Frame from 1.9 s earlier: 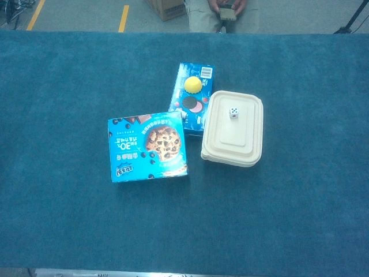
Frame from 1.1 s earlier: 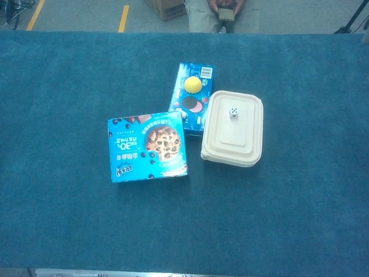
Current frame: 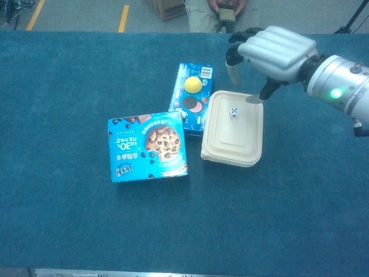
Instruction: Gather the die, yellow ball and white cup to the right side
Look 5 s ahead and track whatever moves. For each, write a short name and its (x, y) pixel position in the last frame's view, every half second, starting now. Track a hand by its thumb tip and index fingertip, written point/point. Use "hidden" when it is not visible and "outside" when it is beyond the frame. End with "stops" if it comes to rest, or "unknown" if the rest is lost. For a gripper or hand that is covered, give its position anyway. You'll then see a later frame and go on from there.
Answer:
white die: (234, 113) (234, 113) (234, 113) (234, 113) (234, 113) (232, 112) (230, 111) (231, 107) (251, 78) (262, 81) (269, 93)
five-fingered robot hand: (247, 99)/(236, 83) (243, 109)/(232, 93) (239, 112)/(231, 101) (240, 115)/(232, 105) (240, 116)/(232, 106) (237, 116)/(229, 107) (234, 115)/(226, 108) (236, 111)/(228, 103) (255, 83)/(248, 74) (265, 85)/(259, 76) (271, 90)/(263, 80)

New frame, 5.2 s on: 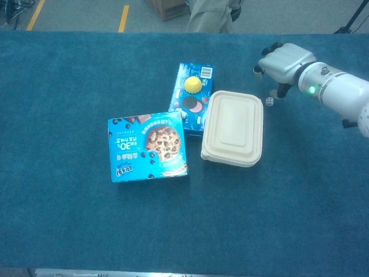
white die: (269, 102) (290, 104) (291, 104) hidden hidden hidden hidden hidden (291, 104) stops
yellow ball: (193, 85) (193, 85) (193, 85) (193, 85) (193, 85) (193, 85) (195, 85) (202, 77) (245, 72) (256, 83) (260, 89)
five-fingered robot hand: (270, 93)/(260, 80) (248, 77)/(232, 56) (224, 82)/(207, 58) (208, 88)/(191, 63) (199, 90)/(185, 70) (196, 92)/(186, 76) (198, 93)/(188, 77) (206, 85)/(197, 69) (249, 80)/(240, 64) (259, 91)/(251, 76) (265, 94)/(254, 75)

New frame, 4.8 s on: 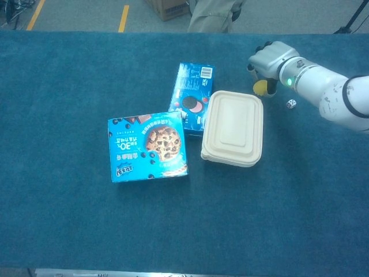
five-fingered robot hand: (265, 95)/(257, 80) (266, 93)/(251, 69) (221, 91)/(204, 70) (224, 114)/(196, 99) (227, 143)/(194, 129) (228, 173)/(192, 160) (229, 200)/(191, 191) (235, 205)/(198, 197) (220, 197)/(186, 189) (197, 185)/(164, 174) (183, 170)/(145, 155)

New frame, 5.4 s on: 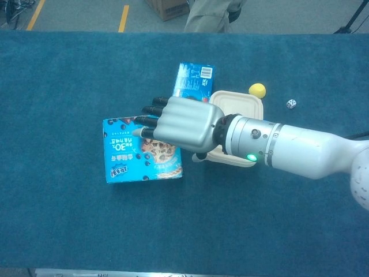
blue chocolate chip cookie box: (142, 148) (142, 148) (131, 147) (128, 149) (129, 149) (129, 149) (122, 147) stops
five-fingered robot hand: (193, 159)/(133, 133) (182, 161)/(121, 136) (170, 157)/(107, 131) (155, 151)/(92, 122) (174, 163)/(112, 139) (169, 160)/(112, 135) (161, 144)/(106, 112) (188, 125)/(133, 85) (226, 114)/(171, 70) (266, 133)/(207, 101) (275, 141)/(218, 115)

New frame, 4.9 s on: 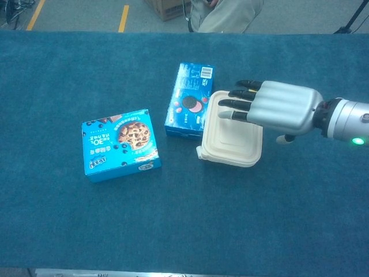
blue Oreo box: (190, 100) (190, 100) (190, 100) (187, 100) (183, 98) (172, 89) (164, 83) stops
beige lidded food container: (233, 129) (233, 129) (231, 127) (225, 121) (216, 115) (201, 104) (190, 98) stops
small white cup: (201, 152) (201, 152) (200, 153) (197, 153) (191, 155) stops
five-fingered robot hand: (277, 141)/(219, 115) (268, 141)/(212, 116) (260, 142)/(205, 116) (252, 138)/(197, 108) (242, 129)/(189, 97) (226, 118)/(175, 82) (210, 112)/(161, 75) (207, 116)/(156, 78) (211, 136)/(164, 104) (214, 159)/(188, 148) (215, 169)/(188, 159)

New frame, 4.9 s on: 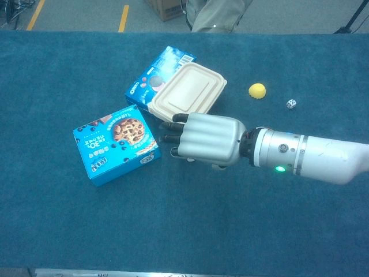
small white cup: (191, 155) hidden hidden (195, 154) (194, 154) hidden (206, 151) (207, 151) (219, 147) (228, 144) (228, 144)
five-fingered robot hand: (213, 167)/(186, 156) (221, 177)/(197, 167) (226, 175)/(203, 166) (232, 170)/(210, 160) (227, 172)/(205, 161) (227, 173)/(204, 163) (241, 171)/(218, 160) (231, 173)/(207, 162) (243, 170)/(219, 158) (263, 160)/(237, 145) (248, 167)/(225, 154)

